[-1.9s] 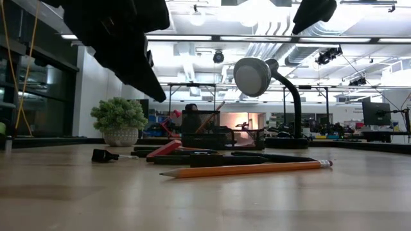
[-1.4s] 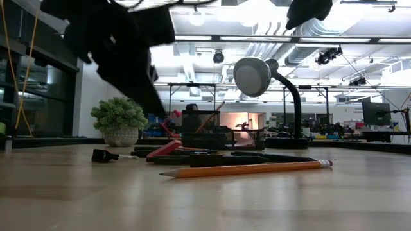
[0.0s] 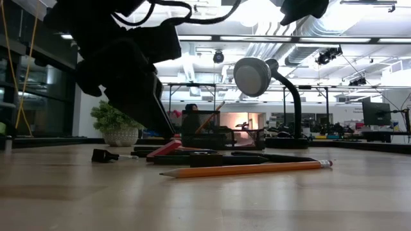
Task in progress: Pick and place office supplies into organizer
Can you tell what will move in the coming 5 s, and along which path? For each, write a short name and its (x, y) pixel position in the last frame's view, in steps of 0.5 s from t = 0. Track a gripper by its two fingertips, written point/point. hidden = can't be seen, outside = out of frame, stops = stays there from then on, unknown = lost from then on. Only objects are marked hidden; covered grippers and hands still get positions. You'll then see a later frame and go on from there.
pink eraser: (164, 150) (164, 150) (164, 151) (164, 152) (163, 152) (172, 145) (190, 127) (205, 113) (198, 116) (200, 118) (203, 119)
robot's left gripper: (173, 135)/(172, 137) (173, 135)/(170, 138) (172, 145)/(170, 149) (170, 151)/(168, 155) (169, 152)/(168, 154) (175, 146)/(174, 148) (192, 121)/(191, 122) (209, 109)/(209, 111) (202, 113)/(203, 114) (212, 107)/(213, 108) (209, 117)/(209, 119)

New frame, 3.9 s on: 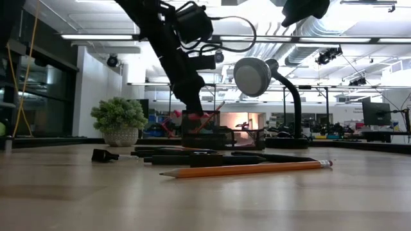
pink eraser: (198, 116) (200, 118) (202, 119) (204, 121) (205, 121) (206, 121) (206, 123) (206, 133) (205, 142) stops
robot's left gripper: (201, 113)/(202, 115) (211, 106)/(212, 107) (209, 117)/(210, 119) (208, 117)/(208, 119) (208, 117)/(209, 119) (209, 117)/(210, 119) (210, 118)/(211, 120) (211, 118)/(213, 123) (203, 131)/(201, 133) (168, 140)/(163, 139) (135, 117)/(132, 117)

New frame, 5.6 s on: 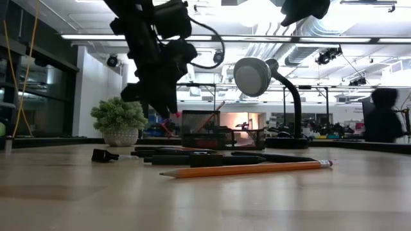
black and pink scissors: (155, 149) (155, 149) (155, 149) (155, 149) (155, 149) (156, 149) (157, 149) (157, 149) (159, 142) (164, 131) (179, 102)
robot's left gripper: (168, 118)/(174, 114) (157, 126)/(164, 123) (149, 133)/(158, 131) (146, 140)/(155, 139) (145, 143)/(154, 141) (151, 152)/(161, 150) (148, 156)/(158, 154) (151, 153)/(161, 151) (157, 142)/(167, 141) (163, 124)/(171, 122) (176, 90)/(183, 87)
robot's right gripper: (282, 14)/(283, 25) (282, 15)/(282, 25) (282, 14)/(283, 25) (282, 14)/(283, 25) (282, 15)/(282, 25) (284, 14)/(283, 25) (284, 14)/(283, 24) (283, 14)/(282, 24) (284, 17)/(283, 26) (288, 23)/(287, 30) (291, 26)/(290, 33)

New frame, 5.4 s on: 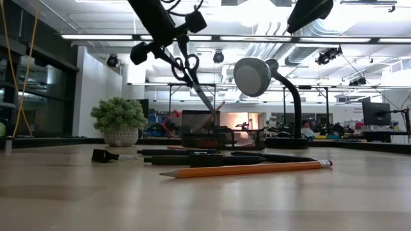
black and pink scissors: (191, 80) (183, 68) (180, 72) (187, 88) (190, 98) (189, 104) (189, 109) stops
robot's left gripper: (183, 68)/(189, 64) (175, 55)/(181, 52) (174, 58)/(180, 57) (184, 73)/(191, 73) (187, 83)/(194, 83) (182, 82)/(195, 81) (194, 78)/(207, 74) (218, 58)/(221, 42) (142, 69)/(133, 51) (77, 94)/(57, 87) (42, 86)/(10, 80)
robot's right gripper: (290, 25)/(289, 32) (290, 25)/(290, 32) (287, 23)/(287, 30) (287, 21)/(287, 30) (288, 21)/(287, 30) (287, 21)/(287, 30) (290, 22)/(289, 31) (289, 17)/(288, 28) (276, 12)/(277, 28) (236, 44)/(249, 63) (220, 89)/(242, 106)

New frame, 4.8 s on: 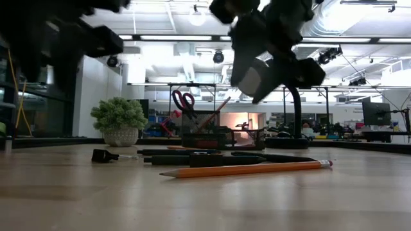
black binder clip: (206, 160) (206, 160) (206, 160) (206, 160) (206, 160) (206, 160) (206, 160) (205, 160) (201, 159) (188, 141) (206, 101)
robot's left gripper: (60, 90)/(34, 84) (20, 83)/outside outside outside outside (8, 82)/outside (11, 81)/outside (12, 81)/outside (12, 81)/outside (13, 81)/outside (8, 81)/outside
robot's right gripper: (233, 86)/(252, 102) (191, 50)/(212, 72) (187, 73)/(211, 84) (196, 124)/(218, 128) (202, 129)/(224, 132) (208, 144)/(232, 146) (202, 143)/(225, 145) (206, 160)/(229, 161) (205, 161)/(209, 161) (193, 147)/(194, 147) (206, 102)/(206, 102)

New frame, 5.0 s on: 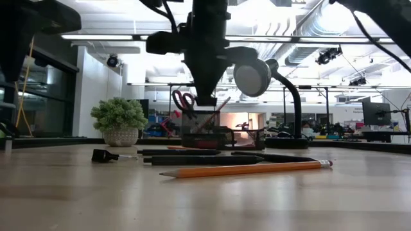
black binder clip: (206, 101) (210, 97) (196, 109) (192, 129) (191, 137) hidden hidden hidden hidden hidden hidden
robot's left gripper: (8, 81)/outside outside outside (3, 82)/outside (4, 81)/outside (12, 80)/outside (16, 80)/outside (27, 79)/outside (72, 80)/(48, 75) (142, 85)/(132, 80) (182, 63)/(173, 53)
robot's right gripper: (206, 102)/(206, 102) (212, 99)/(212, 99) (197, 109)/(197, 109) (196, 128)/(196, 128) (199, 133)/(199, 132) (207, 134)/(204, 130) (214, 103)/(213, 100) (251, 82)/(250, 82) (308, 51)/(305, 51) (378, 30)/(375, 30) (391, 47)/(391, 47)

